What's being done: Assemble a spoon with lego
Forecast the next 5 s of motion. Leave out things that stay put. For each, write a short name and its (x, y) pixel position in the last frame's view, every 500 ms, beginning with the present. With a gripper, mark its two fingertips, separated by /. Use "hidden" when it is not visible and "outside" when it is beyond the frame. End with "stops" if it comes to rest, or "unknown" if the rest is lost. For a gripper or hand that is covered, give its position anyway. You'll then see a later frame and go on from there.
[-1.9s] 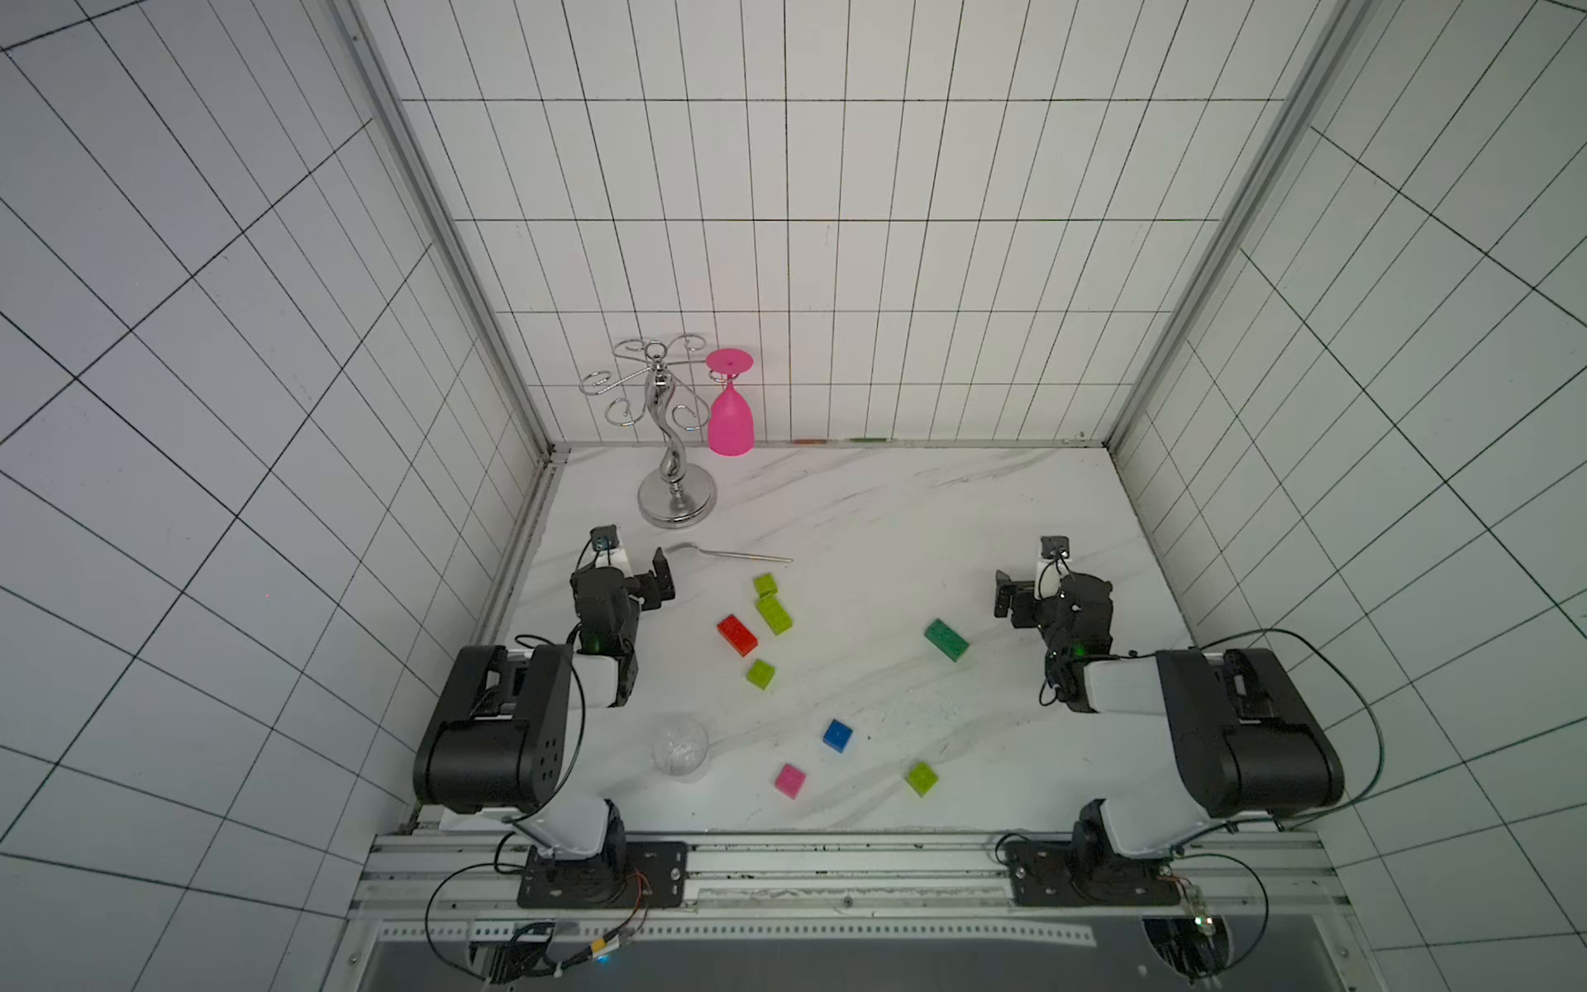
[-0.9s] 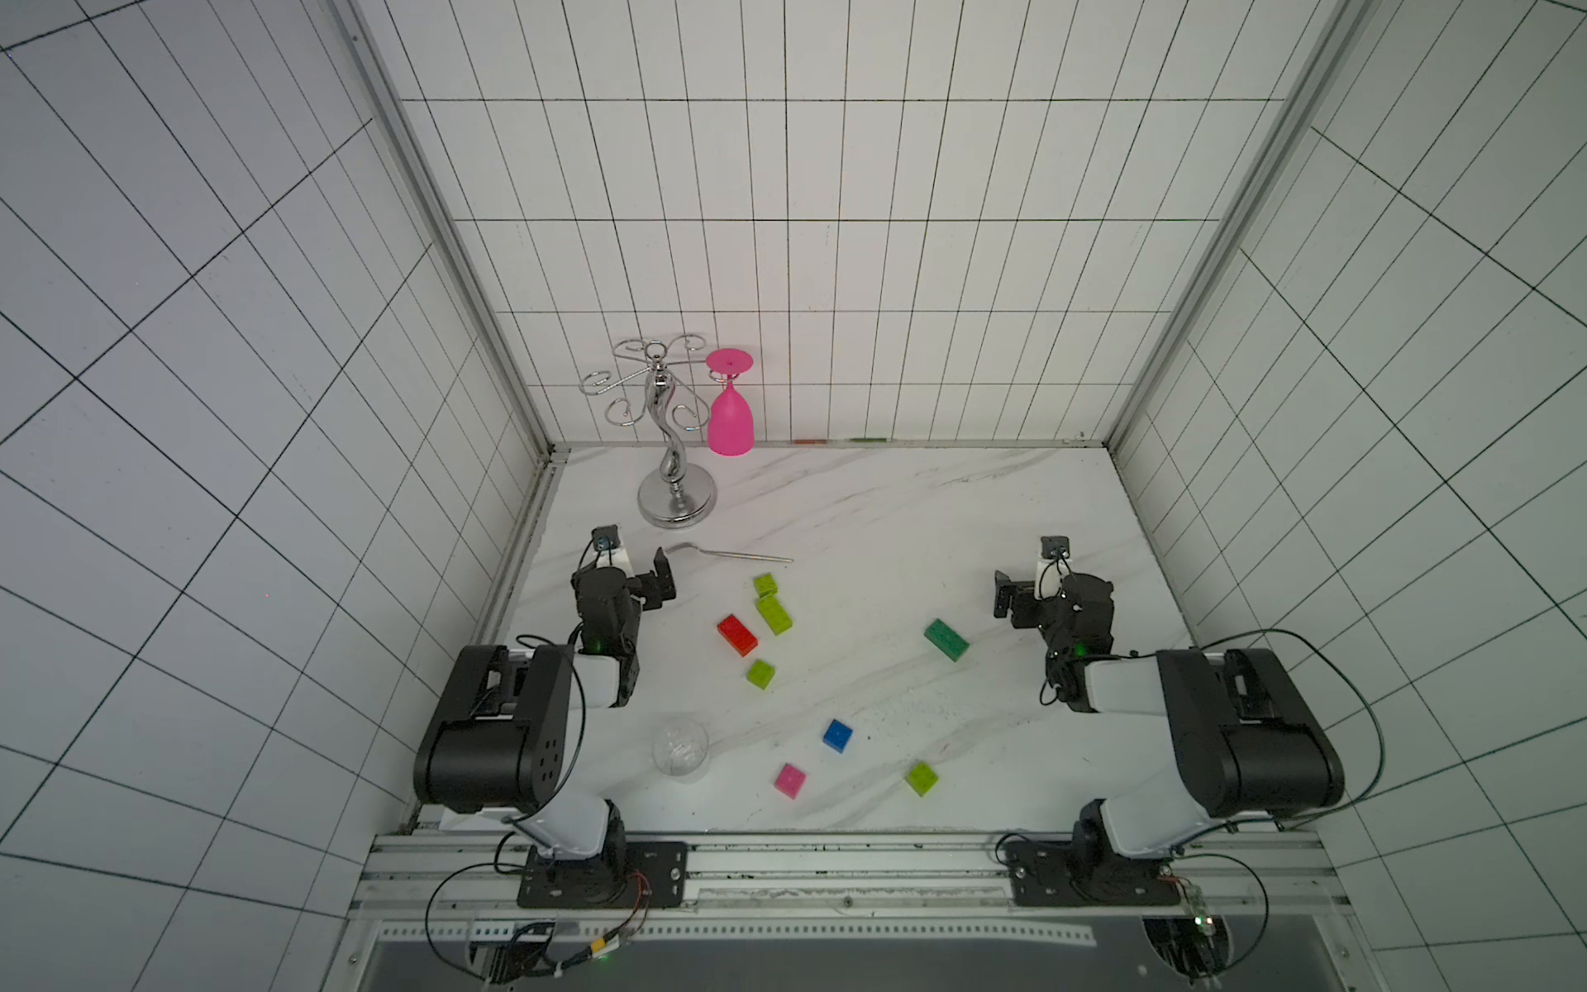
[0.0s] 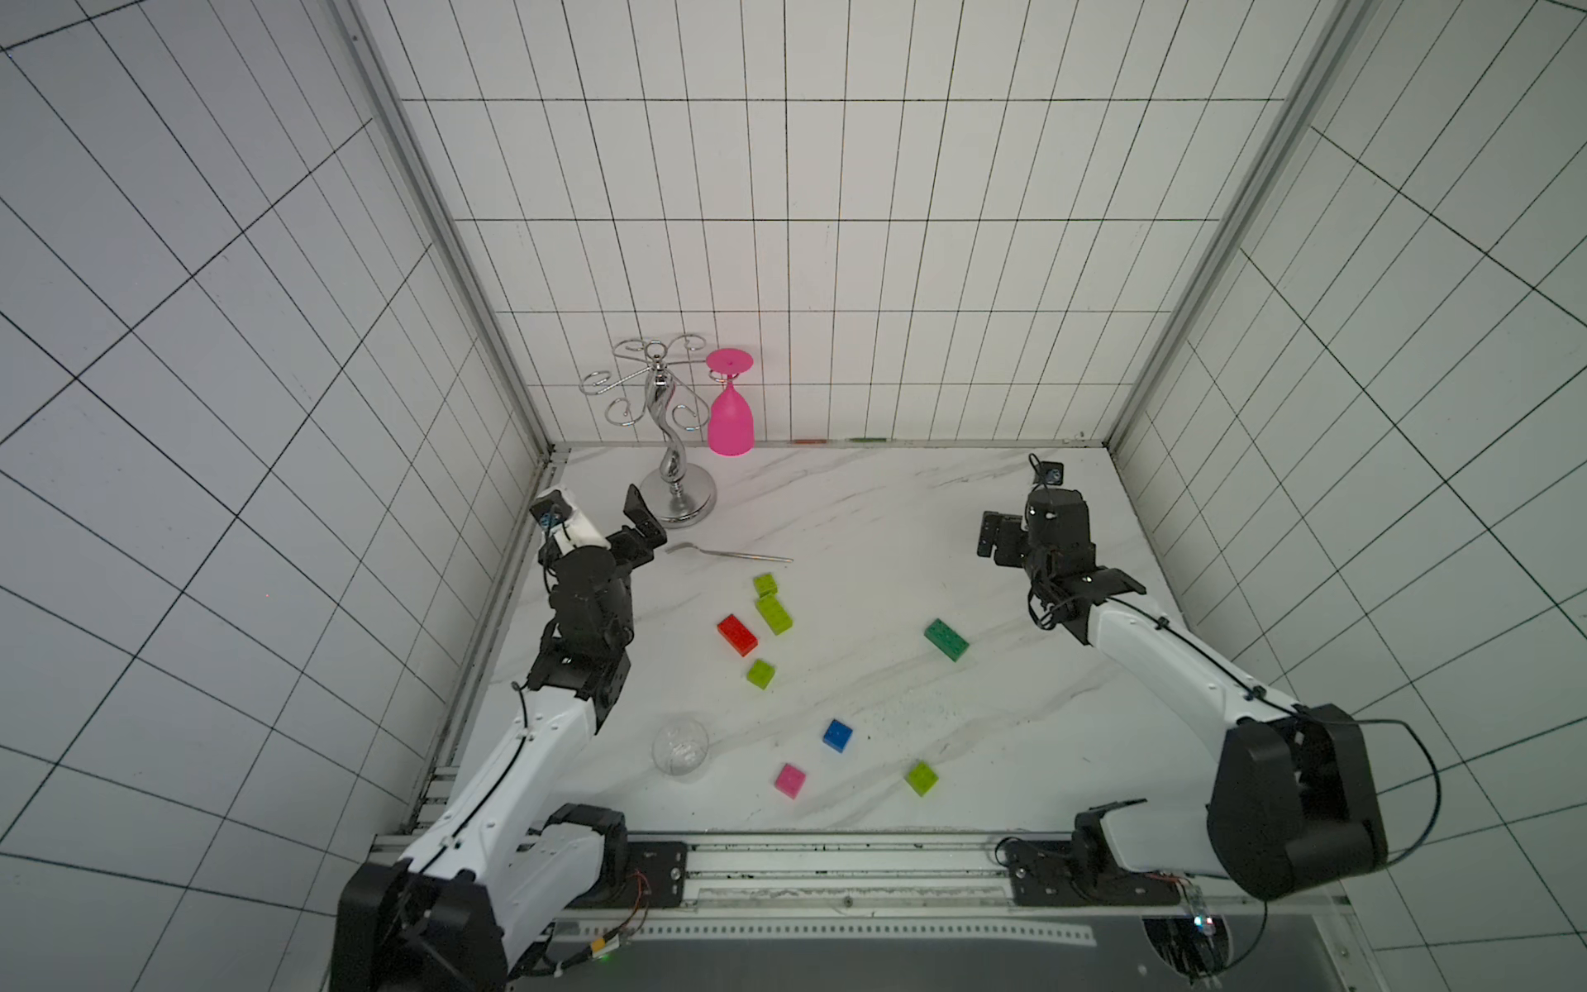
lime green square lego brick: (920, 776) (920, 776) (920, 776) hidden hidden hidden hidden hidden (935, 623) (925, 603) (915, 582)
robot's left gripper: (572, 519)/(633, 491) (585, 561)/(643, 545) (615, 614)/(678, 614) (620, 619)/(683, 627) (621, 620)/(684, 630) (623, 621)/(685, 630) (693, 601)/(743, 628) (864, 583)/(890, 641) (922, 587)/(933, 647) (931, 600)/(937, 643) (920, 595)/(925, 617)
robot's right gripper: (988, 520)/(1051, 526) (936, 664)/(988, 666) (920, 765)/(960, 781) (910, 768)/(946, 784) (915, 753)/(940, 763) (917, 743)/(945, 755) (933, 685)/(953, 692) (960, 615)/(977, 621) (918, 628)/(930, 632) (913, 627)/(923, 630) (943, 630)/(970, 635)

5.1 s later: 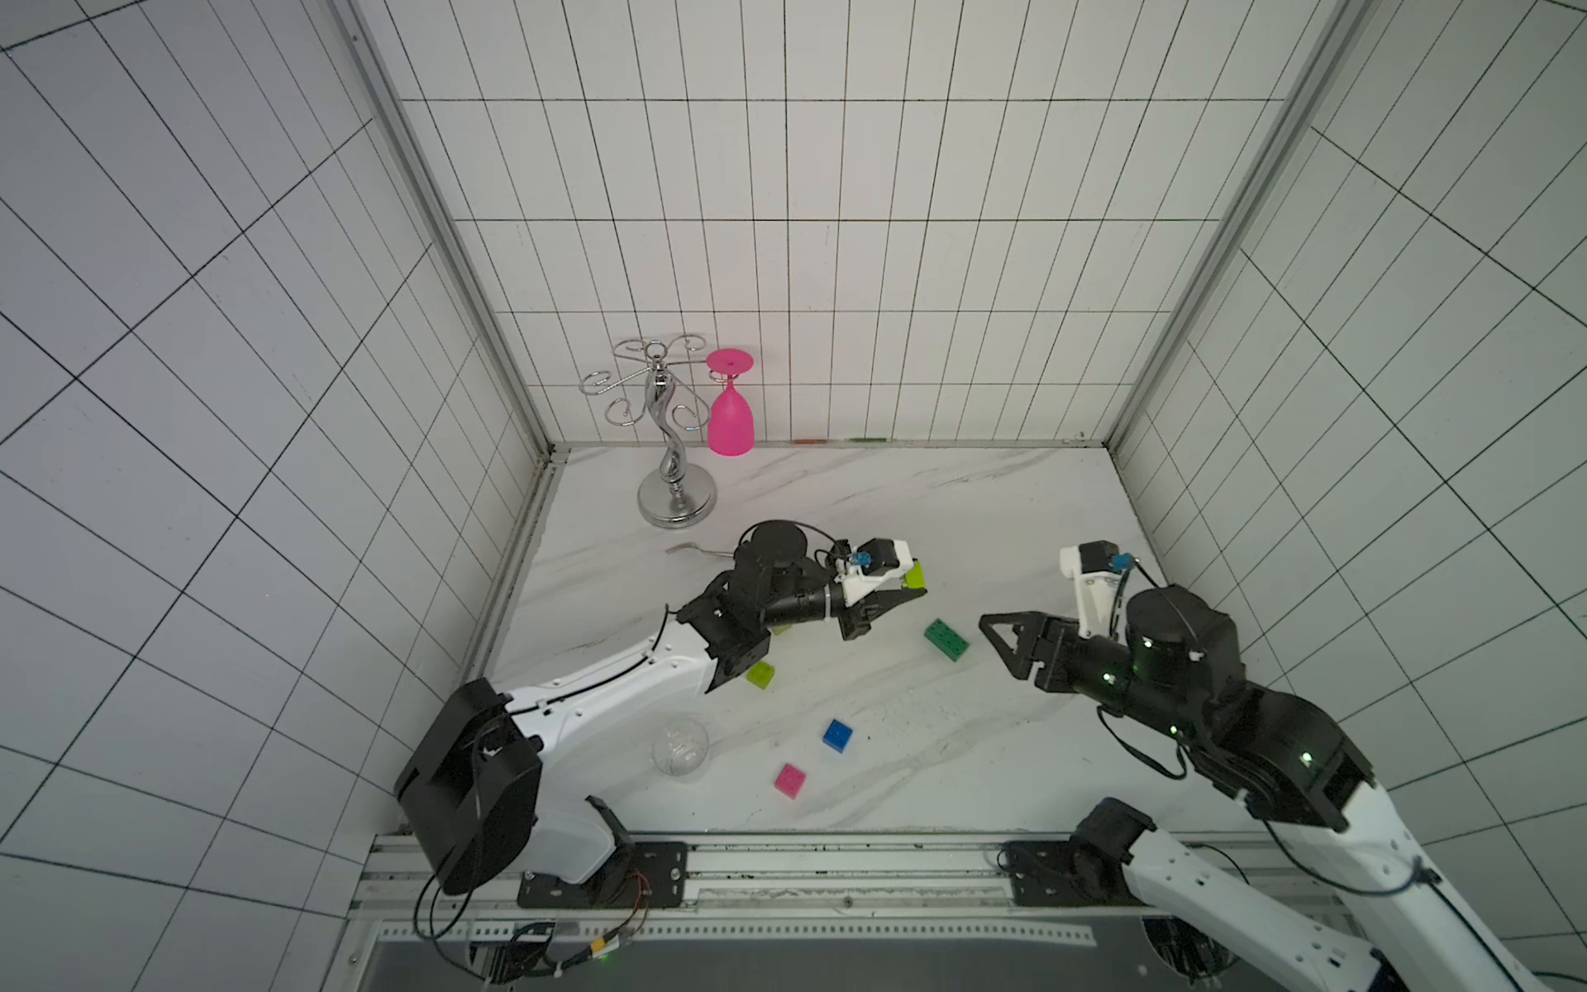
lime green square lego brick: (913, 578) hidden hidden hidden hidden hidden hidden (853, 640) (853, 640) hidden hidden
robot's left gripper: (915, 567)/(921, 587) (855, 602)/(858, 618) (853, 630)/(853, 646) (858, 629)/(859, 659) (844, 593)/(854, 628) (655, 552)/(723, 581) (588, 616)/(656, 630) (595, 620)/(662, 637) stops
robot's right gripper: (983, 621)/(1015, 625) (1072, 645)/(1115, 650) (1041, 665)/(1083, 668) (1036, 673)/(1079, 676) (1013, 675)/(1060, 677) (893, 698)/(936, 700) (836, 715)/(873, 728) (828, 729)/(861, 742) (831, 719)/(852, 724) (853, 631)/(874, 630) (847, 633)/(867, 629)

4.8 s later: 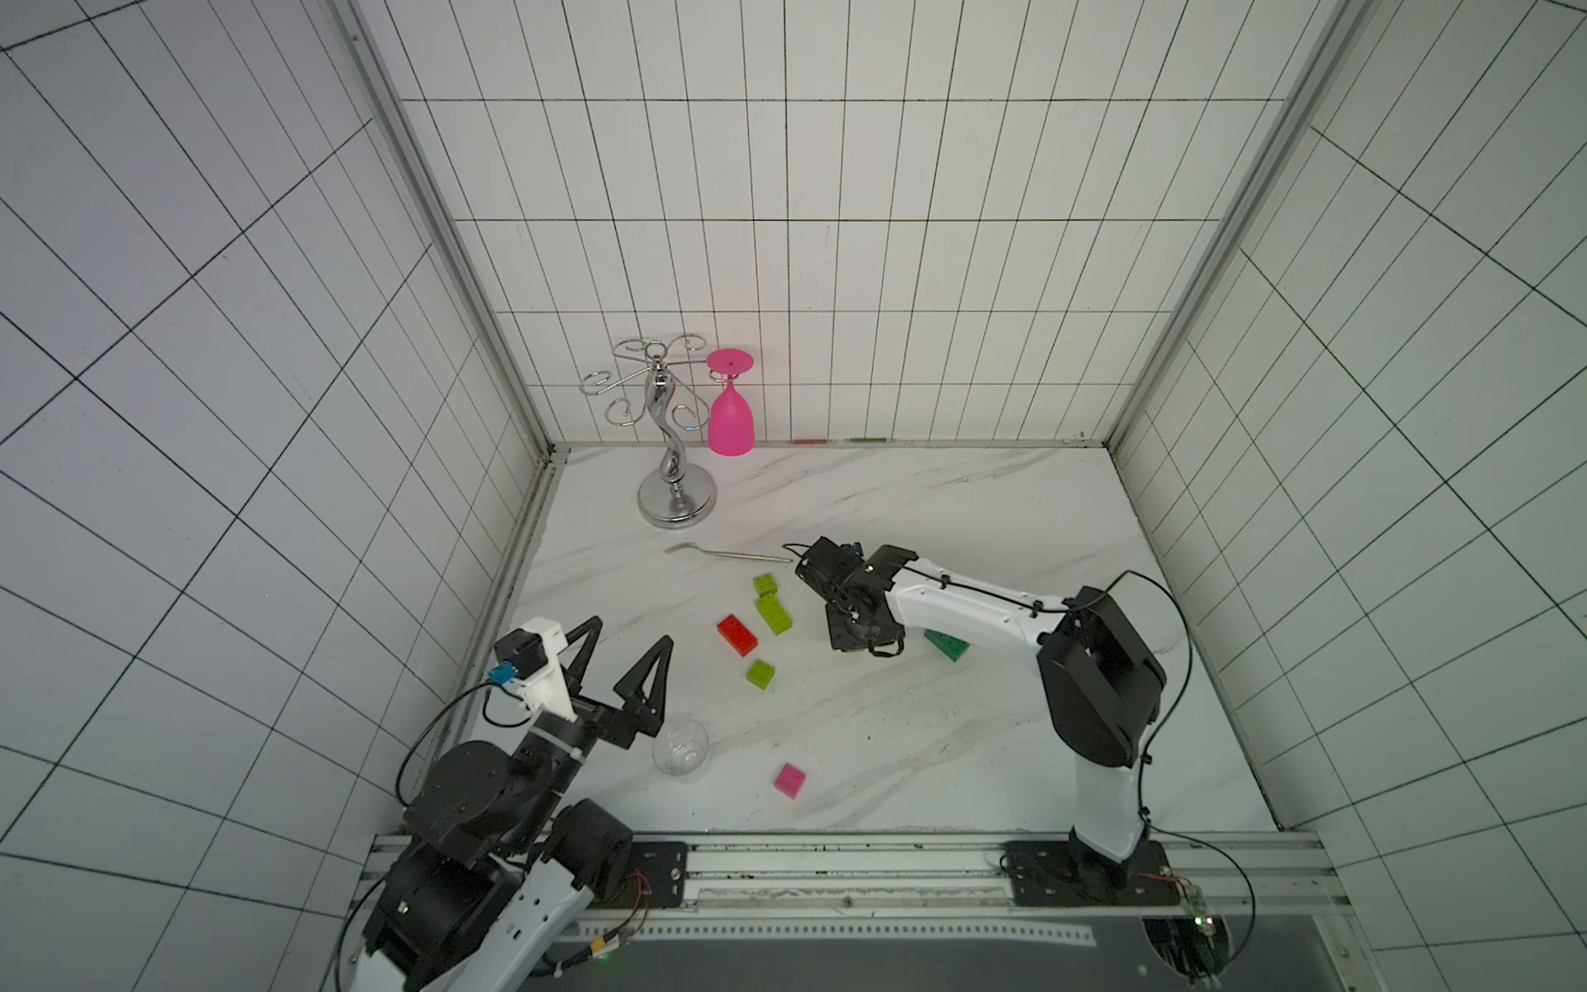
robot's left gripper: (603, 621)/(669, 639) (605, 621)/(671, 640) (606, 621)/(671, 640) (606, 621)/(671, 640) (606, 621)/(671, 640) (618, 619)/(683, 637) (698, 627)/(748, 657) (767, 707)/(806, 729) (775, 767)/(806, 782) (783, 778)/(804, 788) (784, 779)/(803, 790)
robot's right gripper: (852, 634)/(872, 631) (848, 631)/(867, 628) (844, 633)/(863, 631) (844, 631)/(863, 631) (843, 630)/(867, 630) (842, 604)/(891, 603) (986, 598)/(1058, 590) (1078, 641)/(1152, 643) stops

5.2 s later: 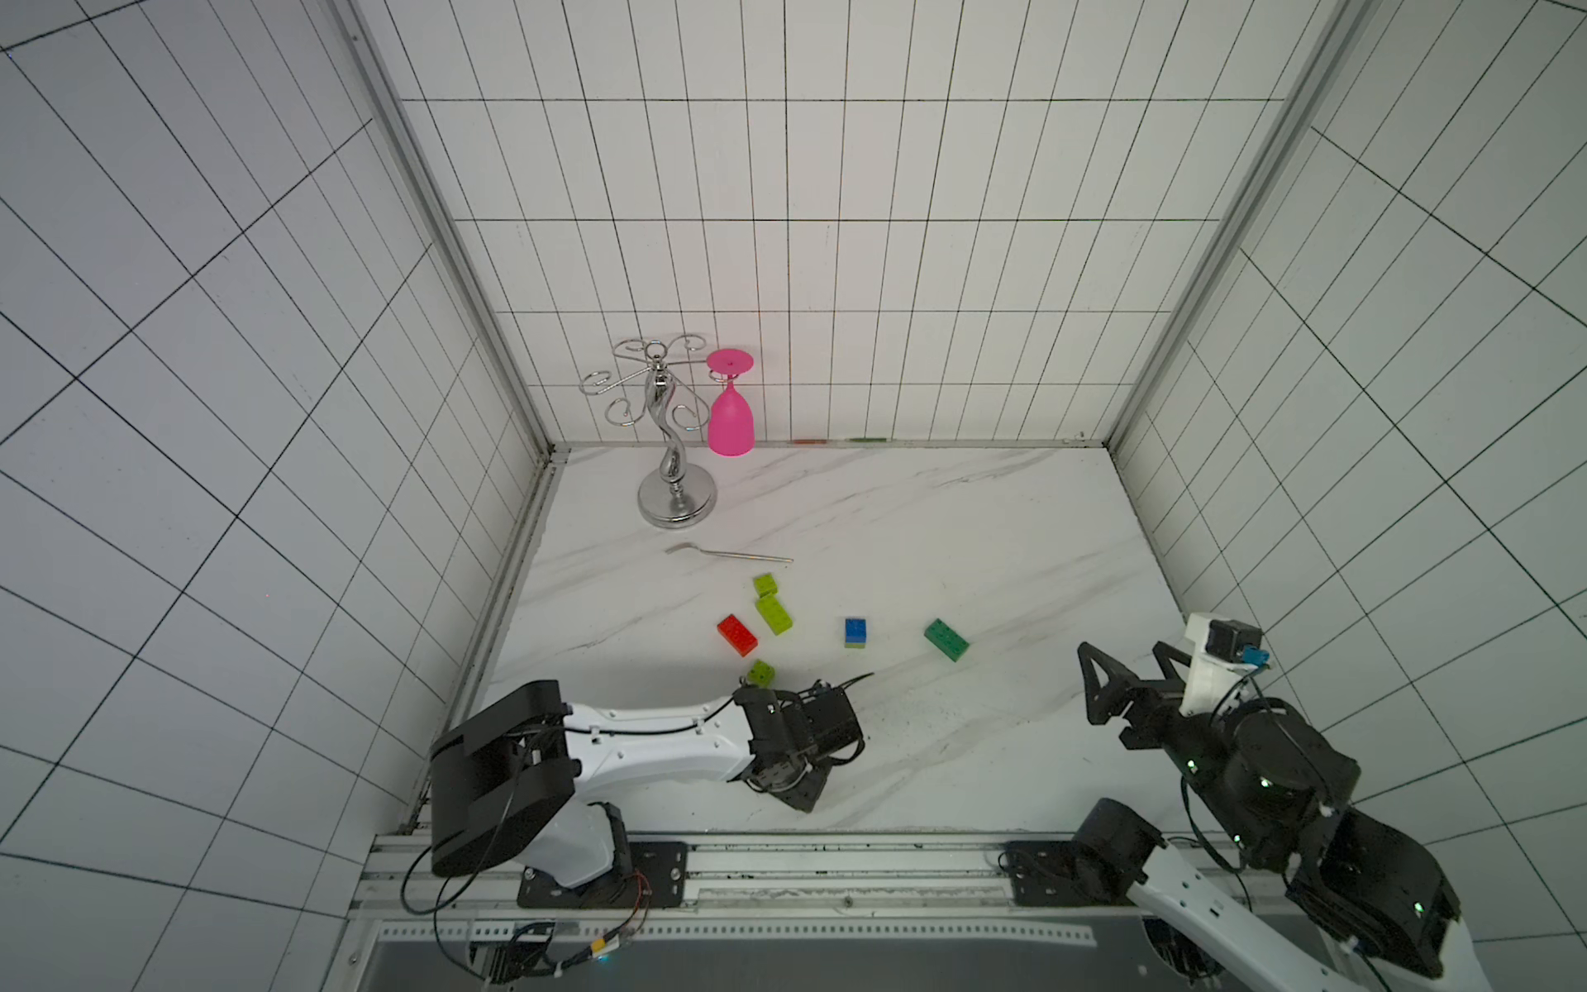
robot's left gripper: (788, 777)/(804, 787) (821, 691)/(835, 703) (841, 633)/(847, 647) (852, 615)/(853, 629) (859, 619)/(858, 633) (860, 620)/(859, 634) (860, 621)/(859, 635) (859, 612)/(861, 660) (864, 570)/(876, 628) (696, 580)/(759, 619) (648, 628)/(709, 663)
robot's right gripper: (1081, 646)/(1154, 646) (1083, 646)/(1155, 647) (1089, 651)/(1159, 649) (1087, 654)/(1156, 650) (1089, 656)/(1157, 650) (1091, 657)/(1159, 650) (1094, 657)/(1161, 650) (1095, 657)/(1162, 650) (1090, 656)/(1158, 649) (981, 665)/(1050, 639) (920, 654)/(969, 614)

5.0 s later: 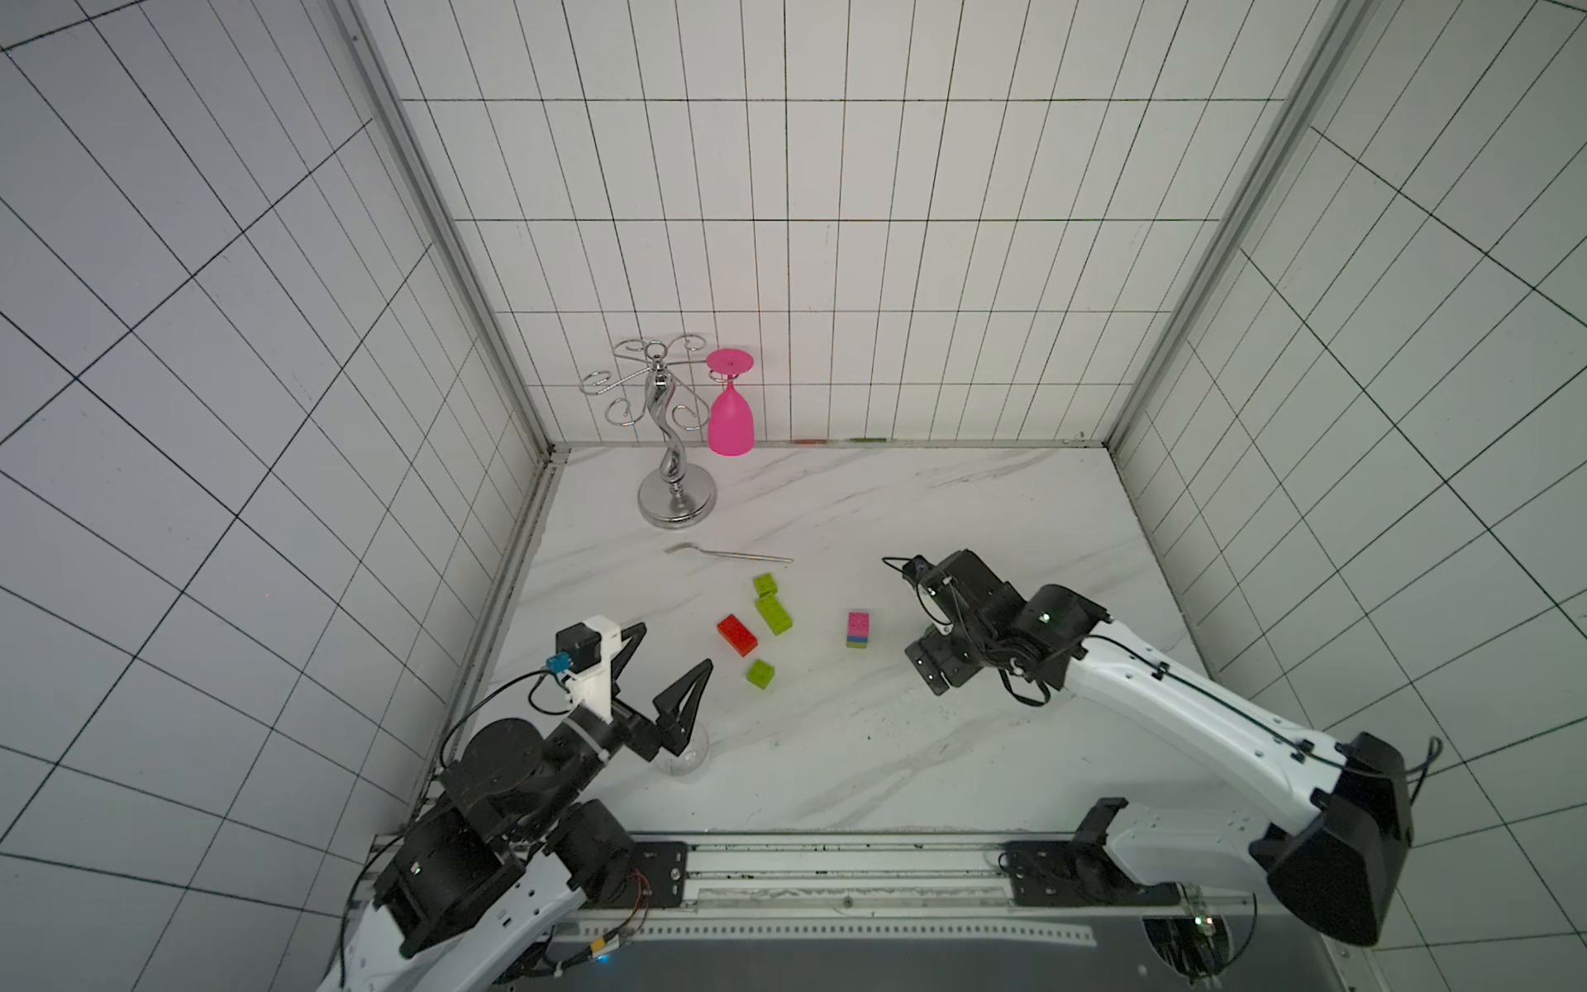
dark green rectangular lego brick: hidden (945, 640) (945, 640) (947, 640) (939, 641) (911, 634) (884, 626) (860, 620) stops
robot's right gripper: (921, 659)/(971, 619) (921, 635)/(947, 608) (934, 636)/(952, 618) (940, 645)/(954, 631) (934, 642)/(944, 628) (864, 609)/(869, 590) (860, 622)/(861, 604) stops

